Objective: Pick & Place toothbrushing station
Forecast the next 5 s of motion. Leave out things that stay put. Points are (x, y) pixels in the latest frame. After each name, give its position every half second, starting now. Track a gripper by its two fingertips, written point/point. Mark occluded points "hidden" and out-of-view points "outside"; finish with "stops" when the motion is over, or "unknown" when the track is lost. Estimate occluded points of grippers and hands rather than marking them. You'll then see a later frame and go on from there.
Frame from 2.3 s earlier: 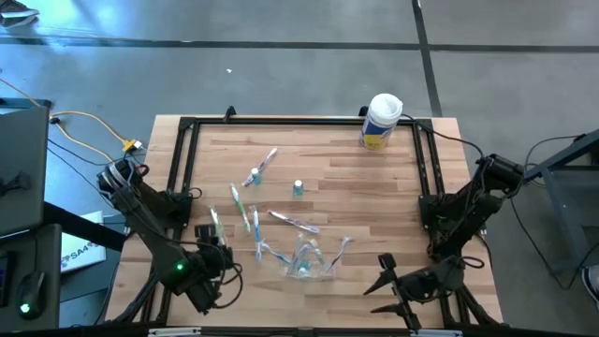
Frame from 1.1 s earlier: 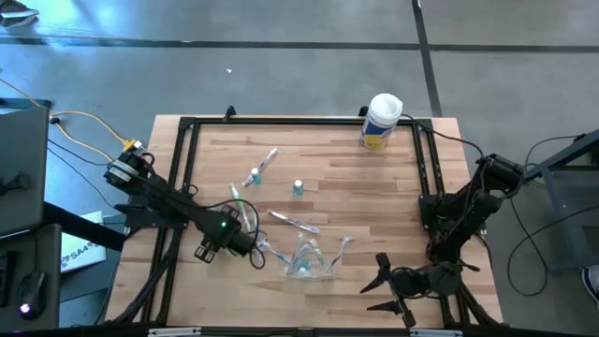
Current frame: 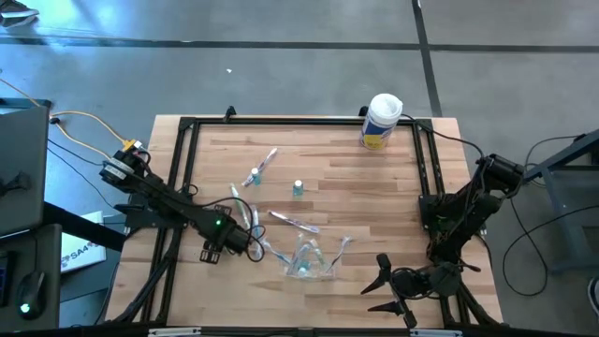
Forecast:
green and white toothbrush: hidden hidden hidden (228, 249) (230, 259) (233, 273) (238, 289) (256, 293) (279, 277) (286, 267) (289, 261)
robot's left gripper: (220, 231)/(217, 242) (219, 232)/(218, 239) (218, 237)/(217, 240) (228, 248)/(228, 250) (233, 259)/(233, 260) (228, 270)/(228, 272) (238, 290)/(238, 292) (257, 306)/(256, 308) (287, 278)/(286, 280) (292, 271)/(291, 273) (290, 257)/(290, 260)

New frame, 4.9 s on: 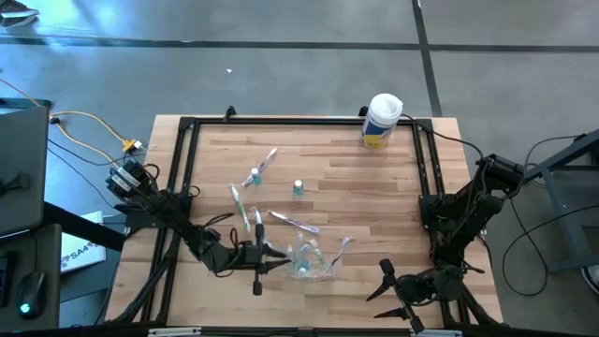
robot's left gripper: (291, 259)/(291, 261) (288, 260)/(288, 263) (289, 260)/(289, 262) (288, 260)/(288, 262) (288, 262)/(288, 267) (288, 261)/(288, 270) (288, 263)/(287, 272) (269, 258)/(267, 268) (248, 204)/(250, 214) (242, 180)/(244, 189) (242, 179)/(244, 188)
robot's right gripper: (375, 318)/(368, 303) (375, 318)/(368, 303) (375, 317)/(368, 302) (375, 317)/(367, 302) (375, 317)/(367, 302) (375, 317)/(367, 302) (377, 321)/(369, 306) (377, 312)/(370, 296) (374, 222)/(379, 207) (383, 188)/(389, 174) (377, 183)/(381, 169)

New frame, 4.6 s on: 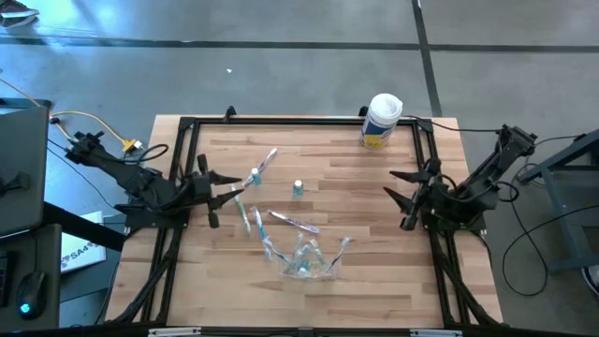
robot's left gripper: (243, 180)/(245, 190) (241, 178)/(243, 186) (237, 164)/(241, 171) (246, 167)/(249, 174) (252, 178)/(253, 185) (253, 175)/(254, 183) (244, 160)/(253, 174) (245, 171)/(258, 177) (248, 170)/(261, 175) stops
robot's right gripper: (383, 188)/(388, 174) (373, 180)/(377, 165) (345, 179)/(346, 167) (341, 180)/(342, 168) (342, 183)/(343, 171) (342, 184)/(344, 172) (343, 186)/(344, 173) stops

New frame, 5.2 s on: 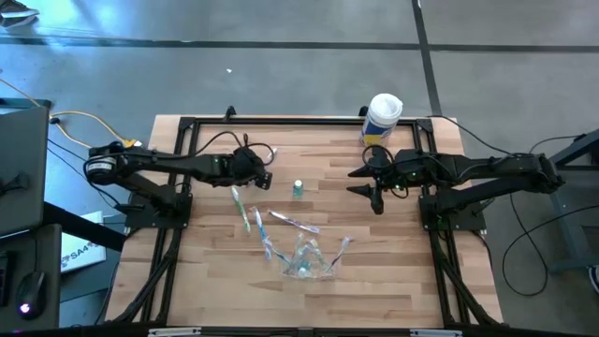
small teal mouthwash bottle: hidden hidden hidden (261, 182) (273, 208) (283, 258) (289, 279) hidden hidden hidden hidden
robot's left gripper: (250, 169)/(263, 173) (256, 169)/(261, 170) (255, 170)/(260, 172) (255, 164)/(261, 167) (277, 196)/(280, 202) (279, 249)/(280, 257) (292, 284)/(294, 292) (303, 271)/(305, 278) (310, 257)/(312, 264) stops
robot's right gripper: (345, 188)/(347, 176) (345, 188)/(347, 177) (346, 189)/(347, 177) (348, 193)/(348, 181) (348, 198)/(348, 186) (348, 199)/(348, 188) (349, 199)/(348, 188) (349, 201)/(348, 190) (350, 205)/(349, 193) (352, 214)/(350, 202) (351, 214)/(349, 202)

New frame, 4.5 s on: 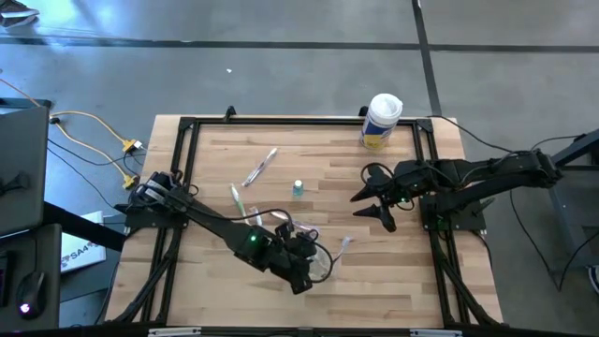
robot's left gripper: (311, 252)/(313, 259) (311, 254)/(313, 261) (308, 254)/(311, 262) (307, 254)/(310, 262) (309, 250)/(311, 259) (303, 232)/(306, 242) (292, 182)/(295, 191) (286, 149)/(289, 157) (280, 144)/(283, 152) (278, 148)/(283, 163) (296, 150)/(304, 165)

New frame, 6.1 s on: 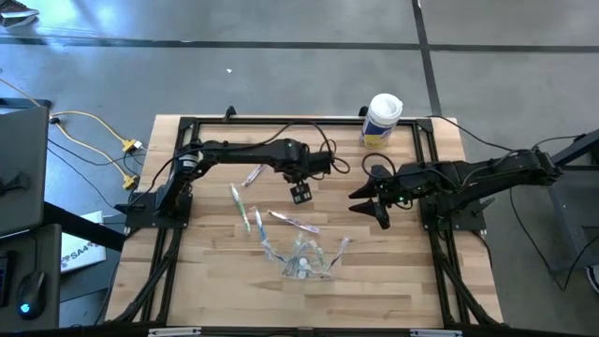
robot's left gripper: (294, 170)/(299, 186) (296, 172)/(300, 188) (298, 172)/(303, 188) (300, 173)/(304, 188) (297, 173)/(301, 188) (295, 175)/(299, 191) (295, 175)/(299, 190) (293, 178)/(297, 190) (295, 181)/(296, 187) (293, 181)/(295, 187) (288, 186)/(290, 192)

